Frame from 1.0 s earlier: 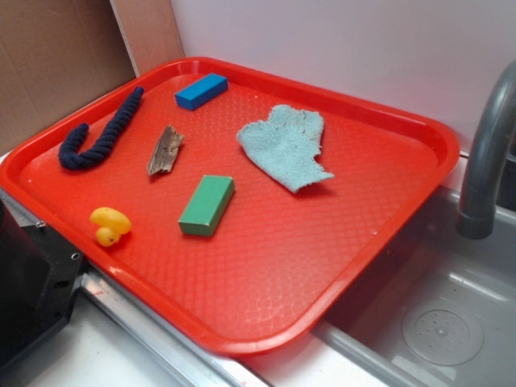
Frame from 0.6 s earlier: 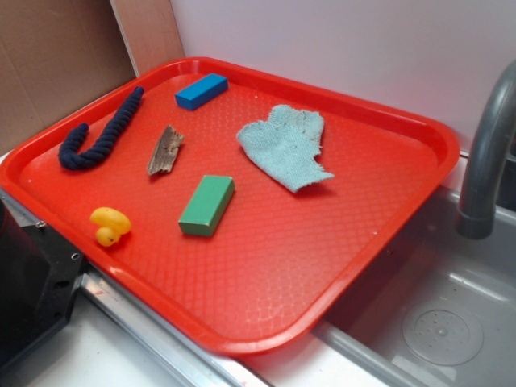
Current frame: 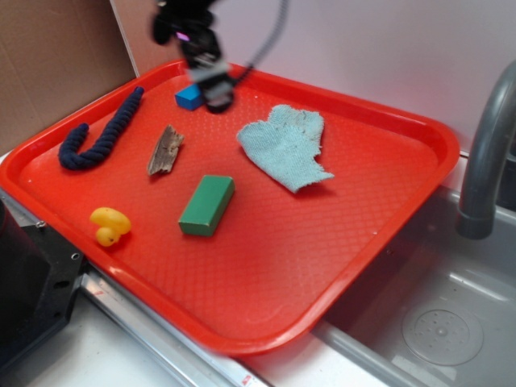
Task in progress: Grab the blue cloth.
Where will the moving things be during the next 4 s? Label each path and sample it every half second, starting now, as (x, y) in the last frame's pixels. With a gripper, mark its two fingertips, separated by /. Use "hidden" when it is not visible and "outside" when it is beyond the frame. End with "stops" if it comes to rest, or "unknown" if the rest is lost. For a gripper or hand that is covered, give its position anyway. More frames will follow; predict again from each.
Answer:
light blue cloth: (285, 148) (289, 150) (286, 151) (283, 152) (281, 154) (284, 153) (296, 150) (306, 145) (299, 143)
black robot gripper: (220, 110)/(216, 87) (289, 158)/(284, 131) (286, 165)/(285, 148) (272, 166)/(270, 149) (252, 163)/(252, 141) (235, 165)/(237, 136) (258, 169)/(258, 146) (269, 160)/(269, 149) (260, 135)/(263, 127)

